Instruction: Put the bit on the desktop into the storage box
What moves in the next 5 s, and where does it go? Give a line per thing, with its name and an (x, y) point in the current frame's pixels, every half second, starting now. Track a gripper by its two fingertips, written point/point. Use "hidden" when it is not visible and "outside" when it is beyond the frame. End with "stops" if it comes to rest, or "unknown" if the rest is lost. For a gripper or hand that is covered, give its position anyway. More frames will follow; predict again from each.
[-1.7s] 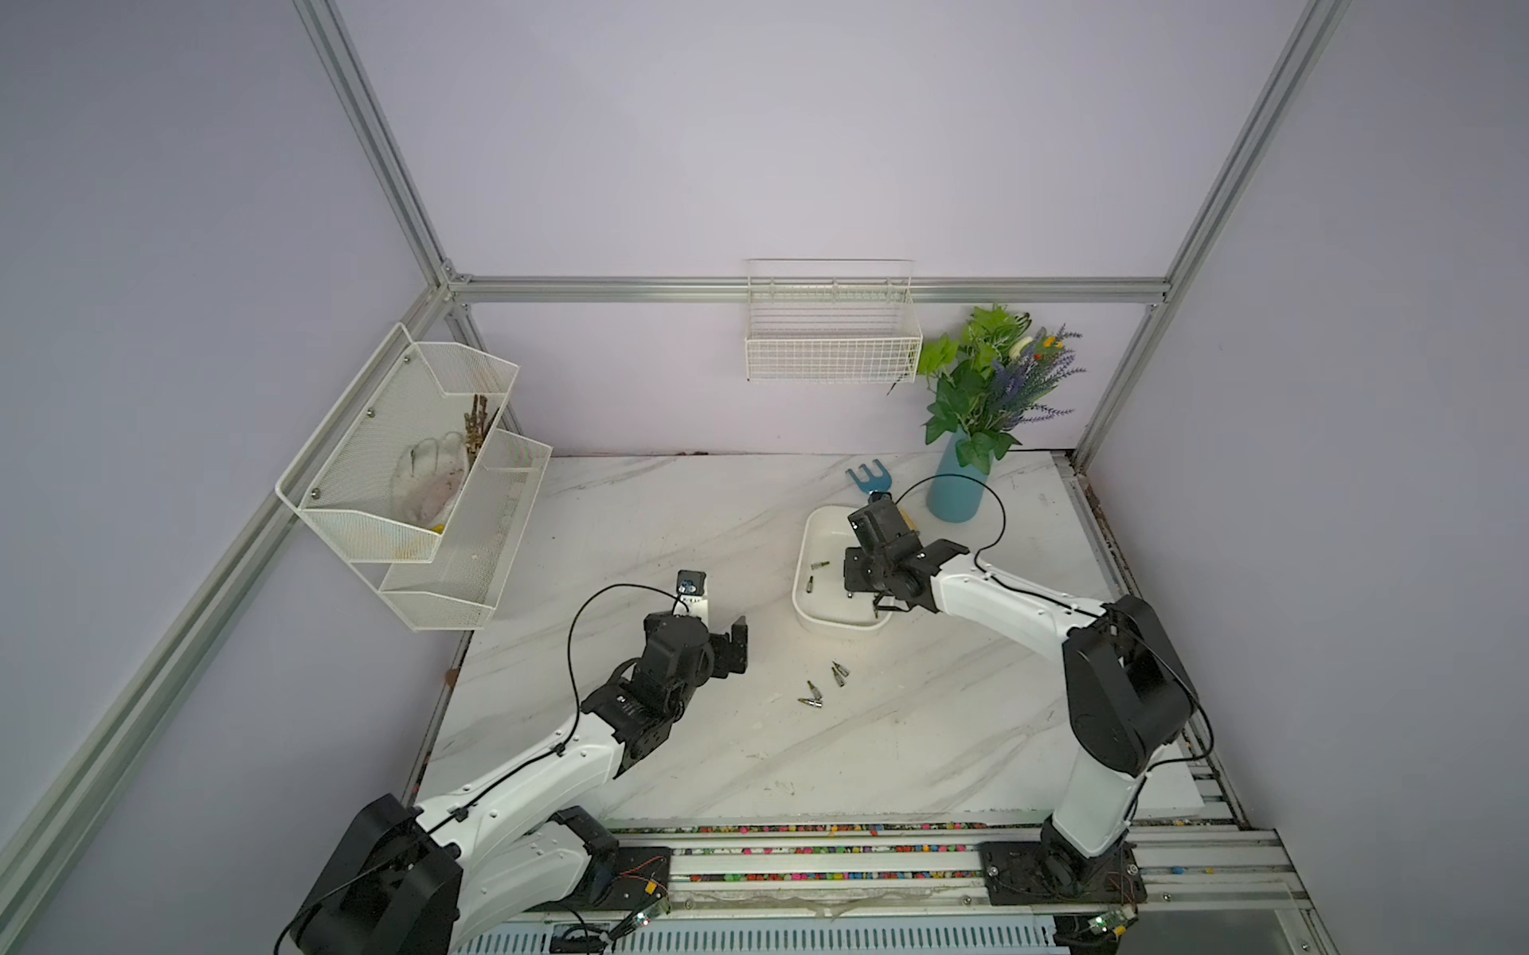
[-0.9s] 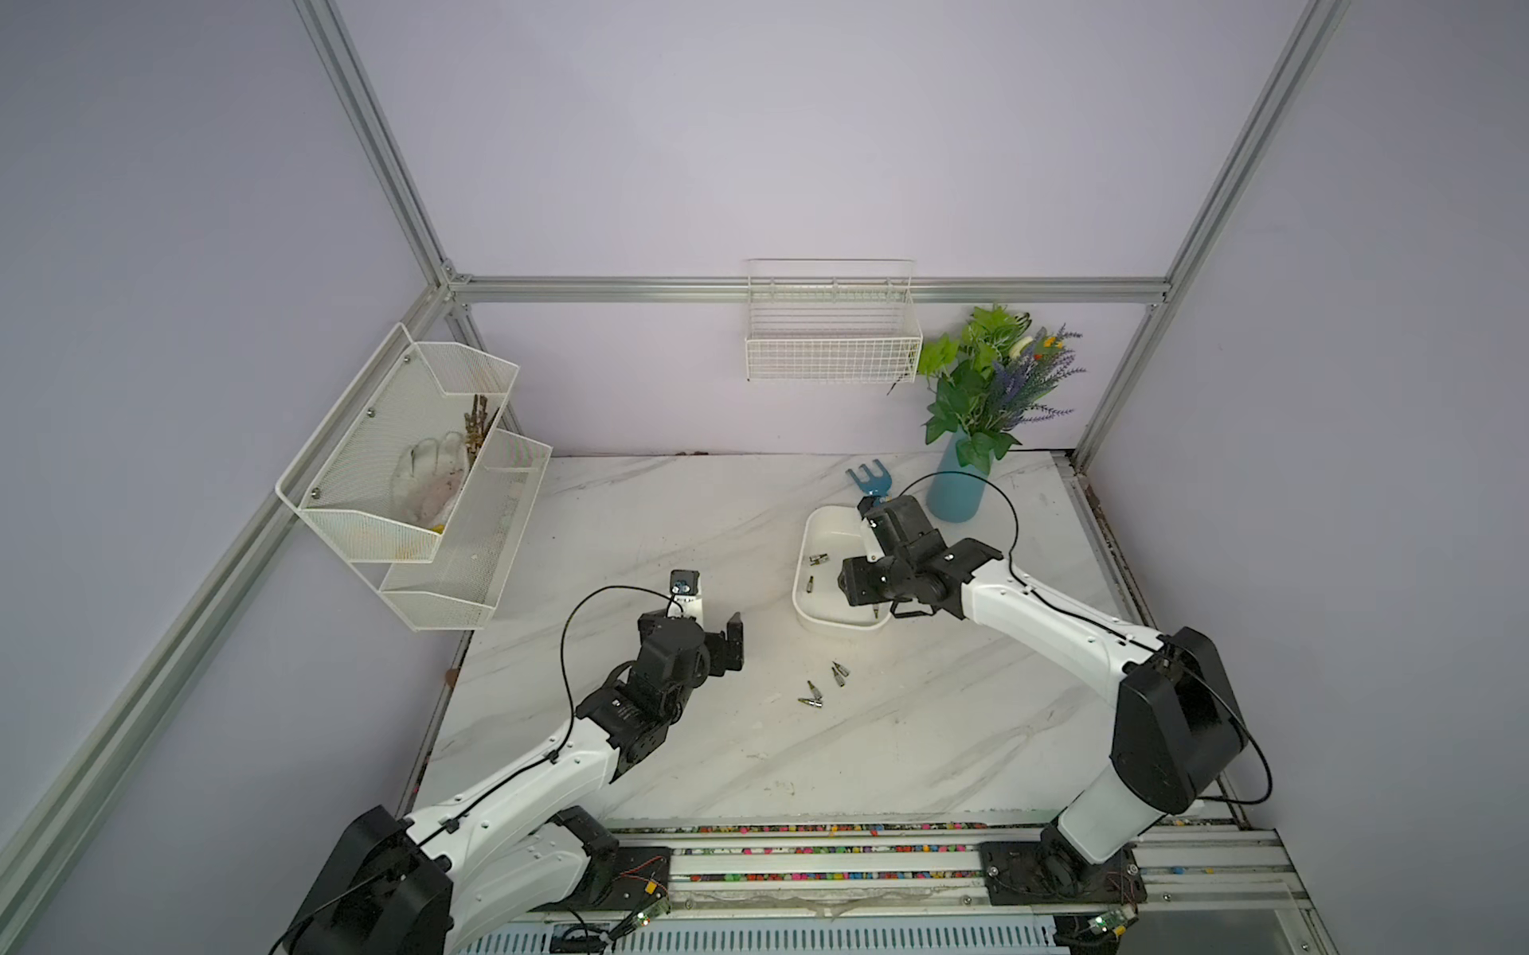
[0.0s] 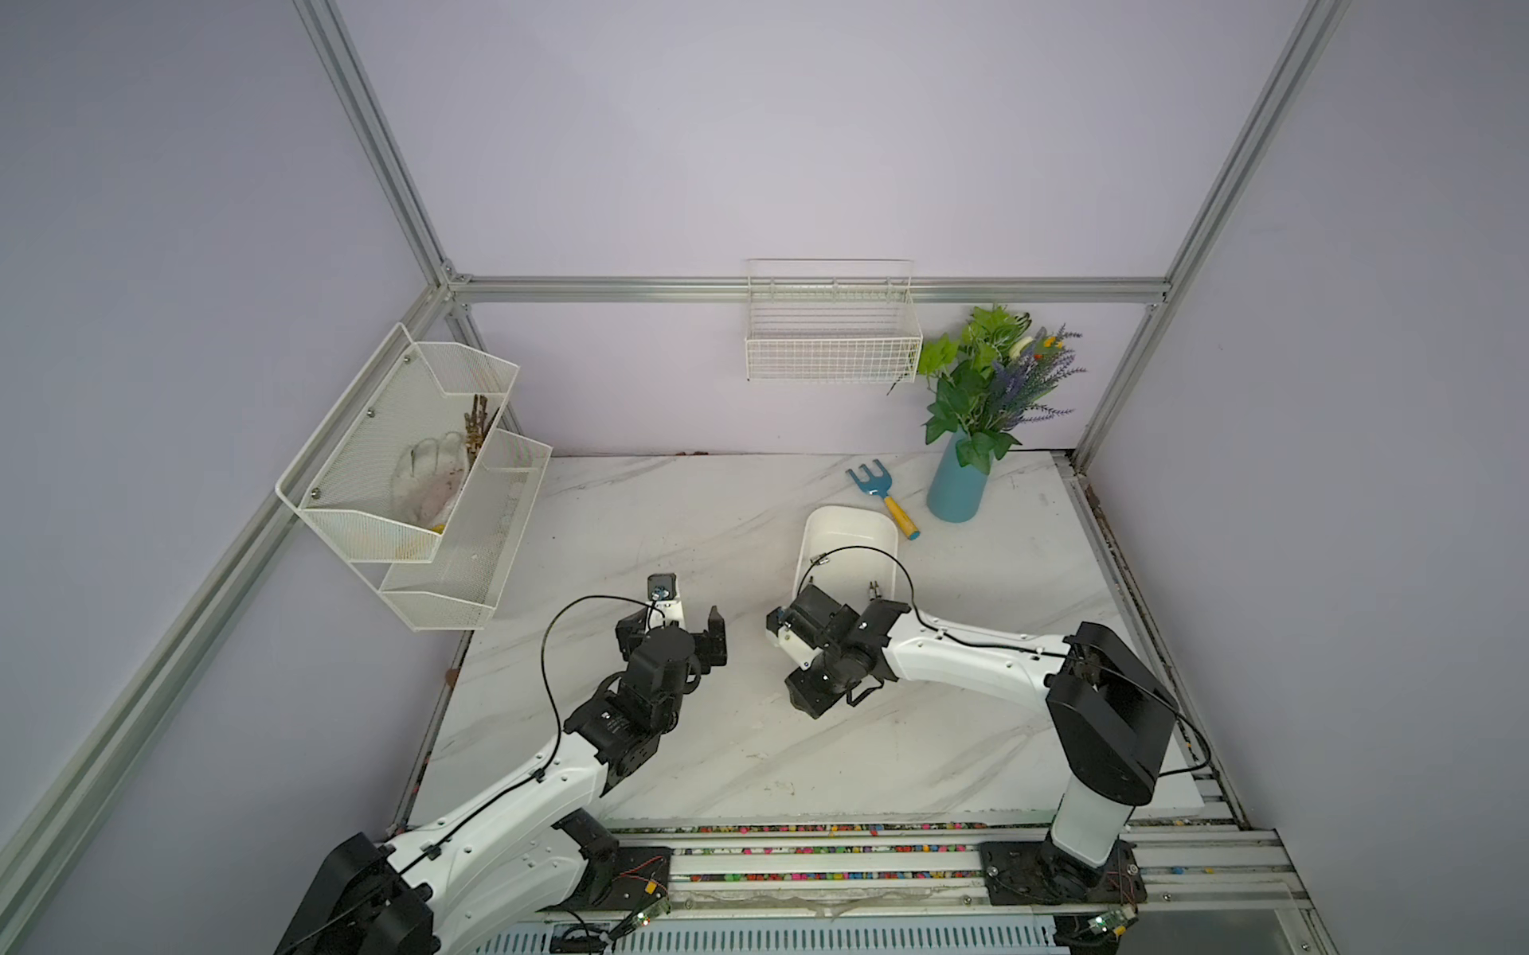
robot's right gripper: (794, 704)/(811, 689) (796, 708)/(812, 694) (798, 710)/(812, 697) (803, 714)/(815, 703) (808, 717)/(818, 708) (814, 718)/(820, 712) (808, 677)/(815, 672) (840, 587)/(846, 585) (836, 583)/(857, 576) (840, 622)/(862, 614) (836, 674)/(854, 665)

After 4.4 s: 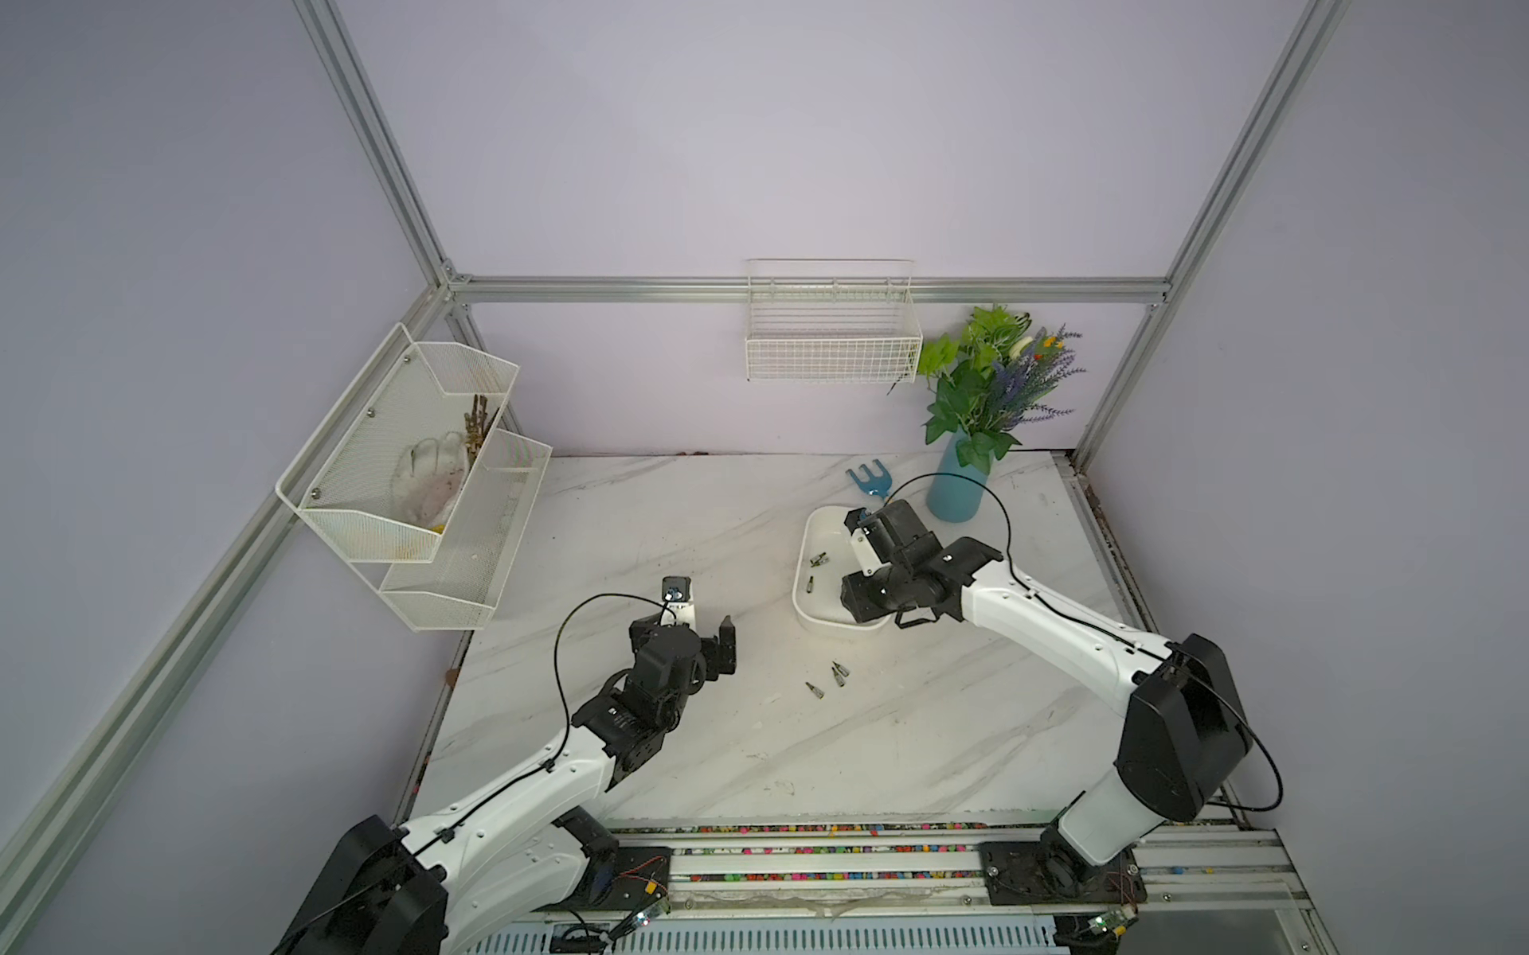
small metal bit: (843, 668) hidden hidden hidden hidden hidden hidden hidden hidden (843, 592) hidden
robot's right gripper: (840, 602)/(863, 595) (836, 670)/(855, 661) (842, 676)/(856, 668) (839, 673)/(853, 667) (839, 673)/(851, 667) (839, 672)/(848, 667) (842, 671)/(849, 668) (845, 623)/(851, 620) (842, 563)/(848, 562) (837, 557)/(860, 553) (844, 596)/(869, 590)

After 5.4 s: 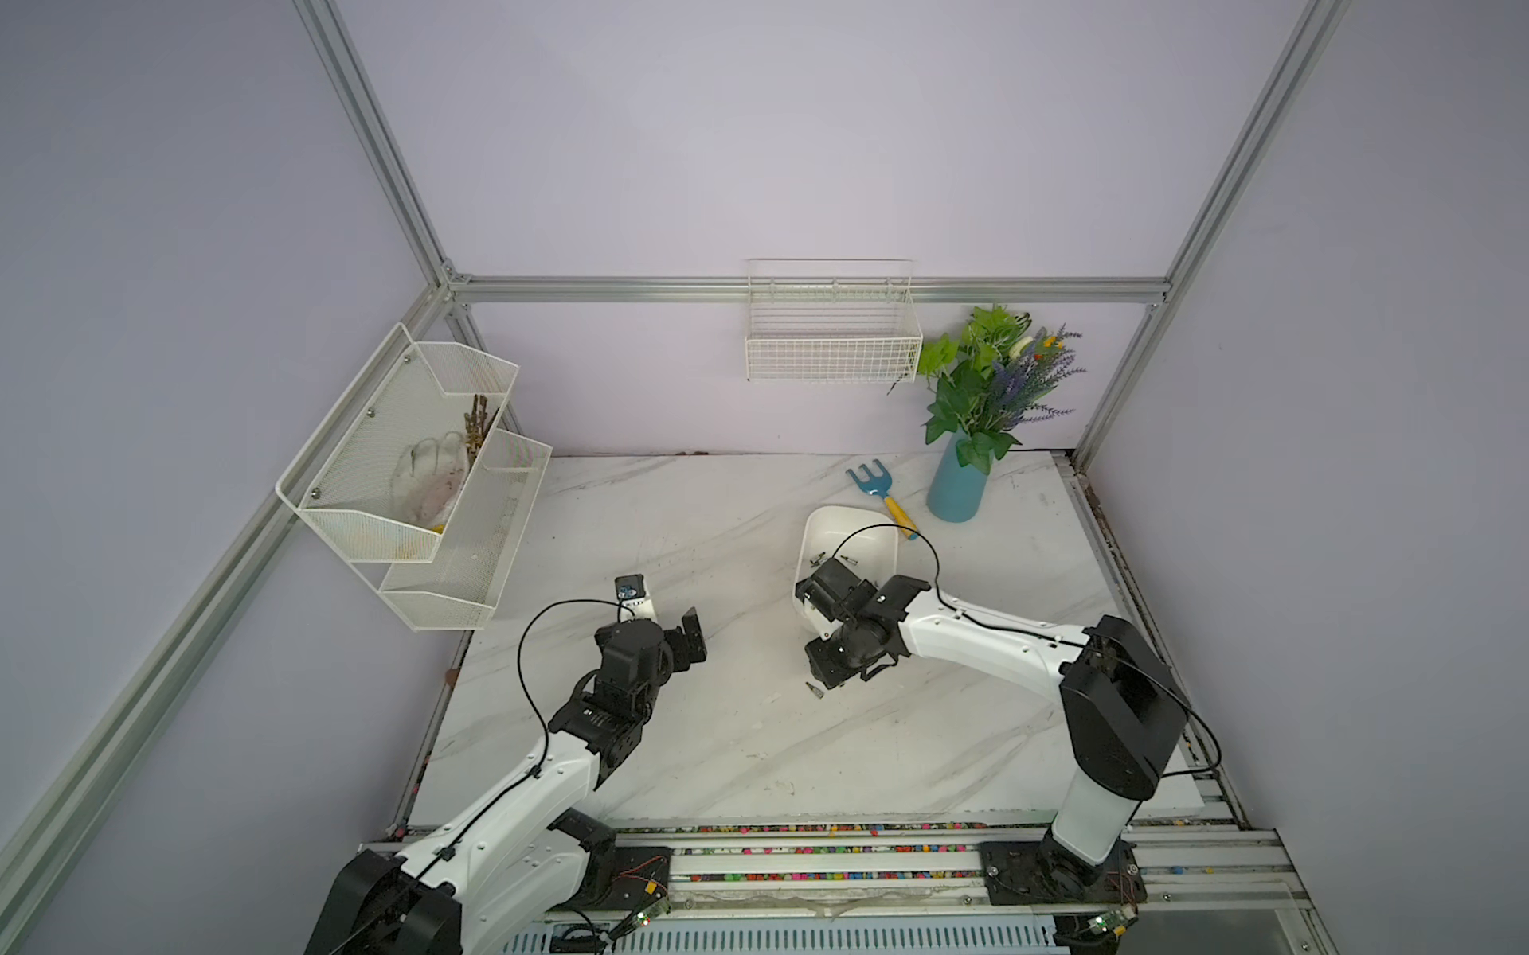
robot's right gripper: (814, 673)/(835, 662) (828, 682)/(845, 673) (833, 687)/(846, 680) (833, 684)/(845, 678) (836, 682)/(844, 679) (840, 665)/(847, 661) (861, 608)/(868, 606) (848, 553)/(854, 552) (839, 553)/(863, 551) (848, 592)/(872, 587) (804, 671)/(826, 659)

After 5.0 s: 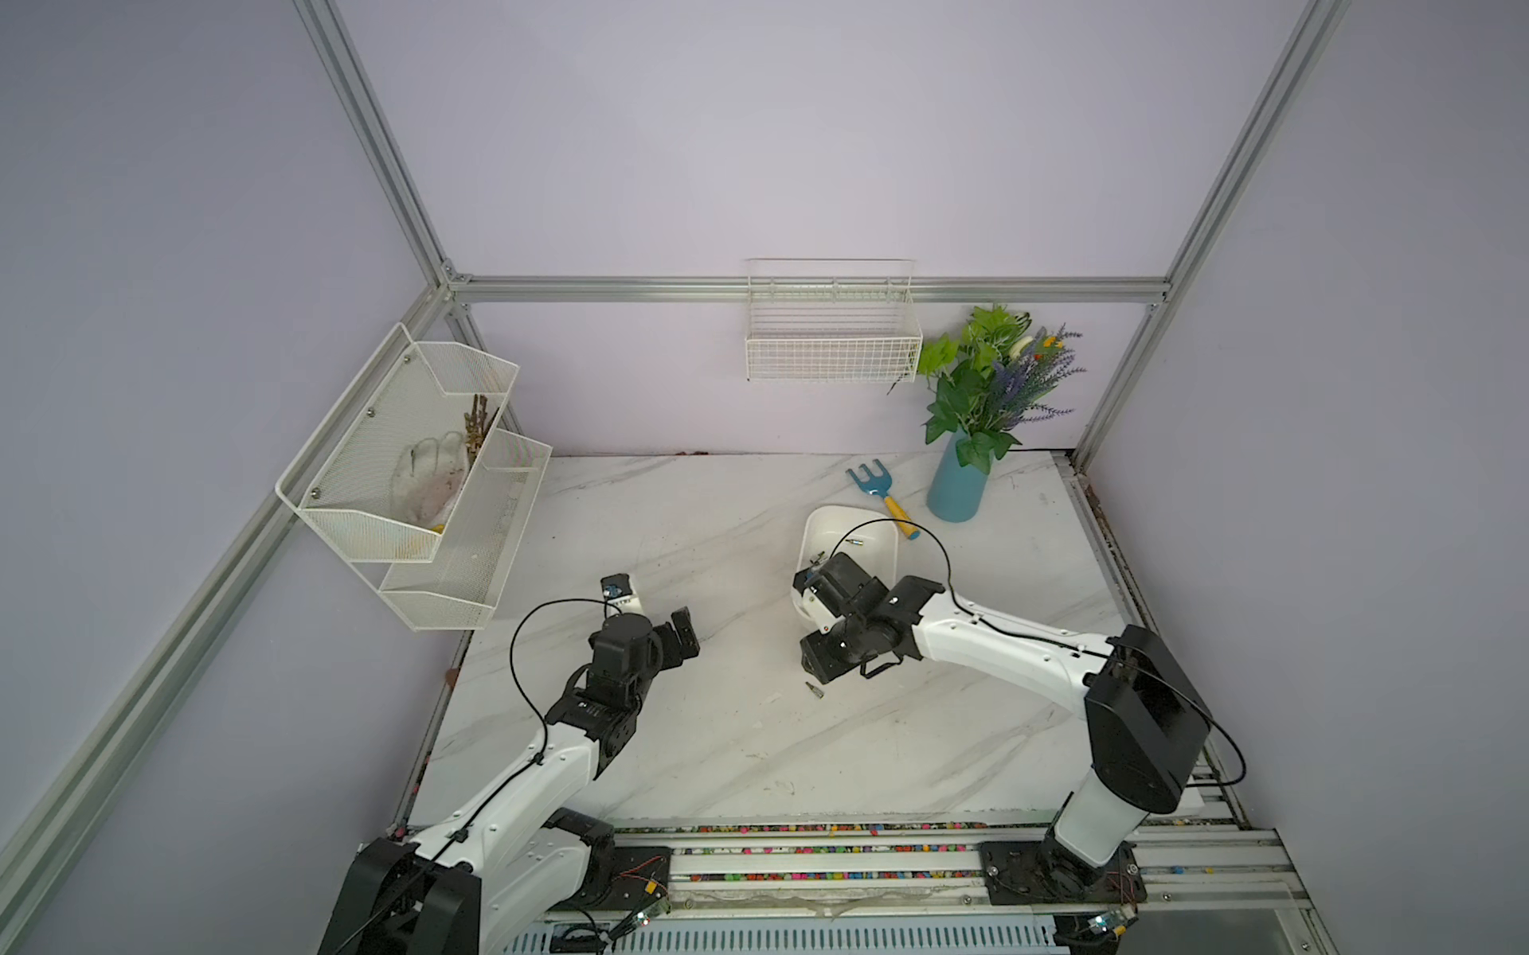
small metal bit: (815, 690) hidden hidden hidden hidden hidden hidden hidden hidden (846, 585) (846, 585)
robot's left gripper: (629, 625)/(687, 611) (631, 626)/(688, 612) (633, 626)/(689, 613) (633, 626)/(689, 613) (633, 626)/(690, 613) (633, 626)/(689, 613) (633, 626)/(690, 613) (634, 626)/(691, 613) (636, 626)/(693, 614) (644, 612)/(701, 608) (618, 584)/(682, 582)
robot's right gripper: (805, 665)/(828, 653) (803, 691)/(822, 679) (805, 696)/(821, 686) (809, 699)/(821, 691) (814, 697)/(823, 691) (819, 692)/(825, 687) (832, 627)/(838, 624) (856, 557)/(863, 556) (846, 566)/(852, 566) (859, 535)/(894, 536) (935, 586)/(998, 586)

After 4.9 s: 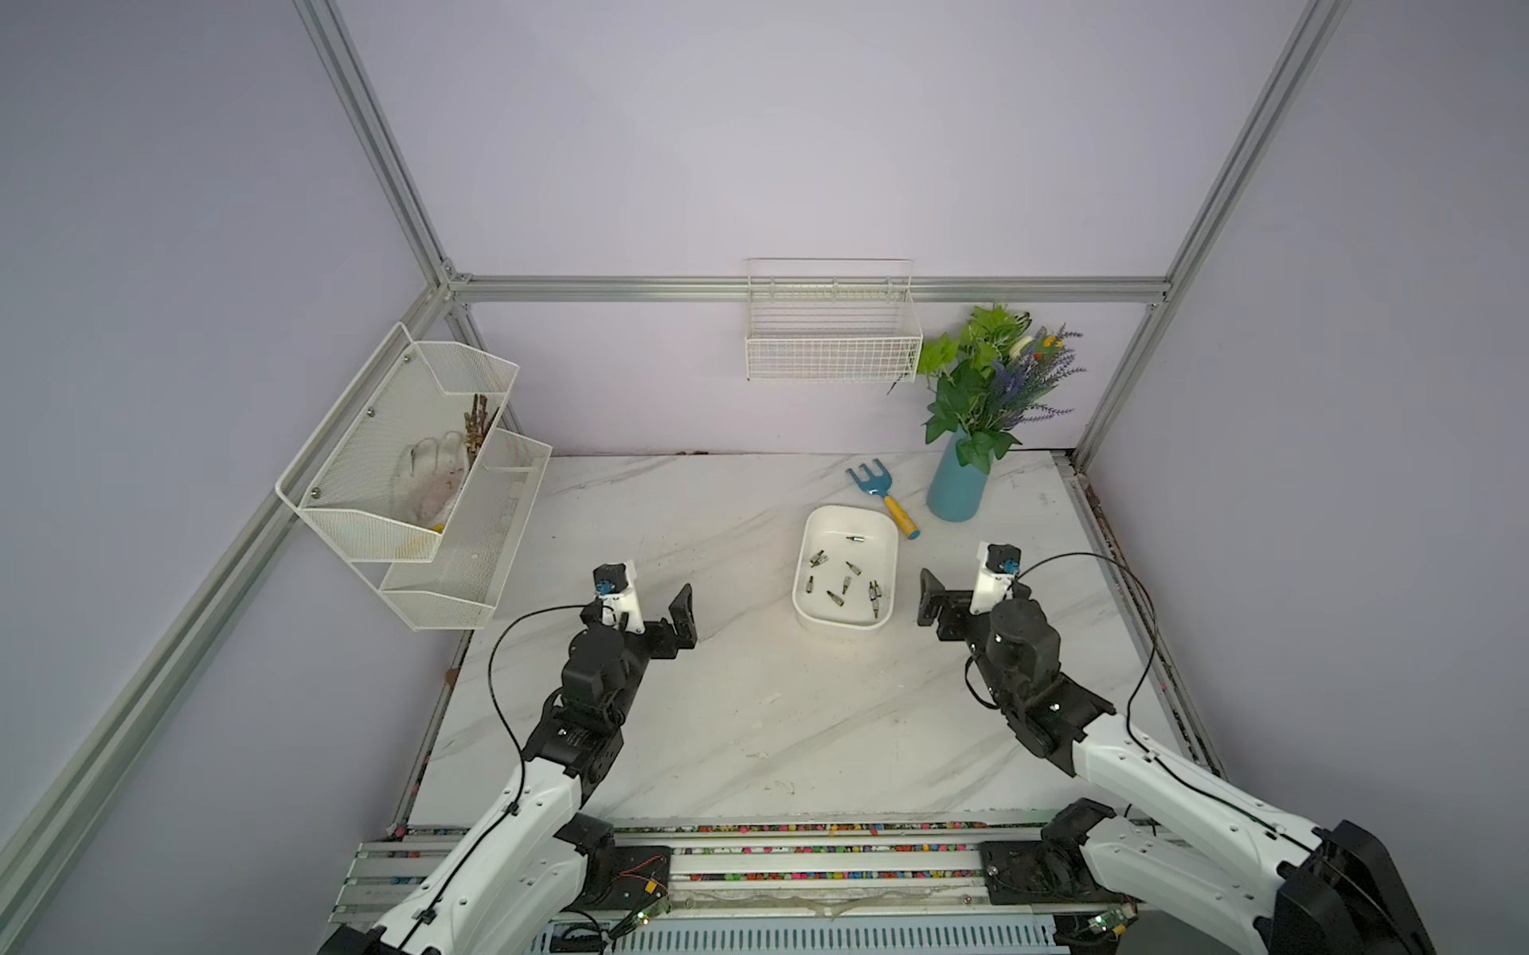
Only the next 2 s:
robot's left gripper: (627, 589)/(689, 588) (598, 582)/(665, 580) (580, 591)/(642, 589) stops
robot's right gripper: (924, 571)/(986, 571) (946, 581)/(1012, 582) (970, 577)/(1039, 580) (984, 573)/(1049, 579) (974, 583)/(1034, 589)

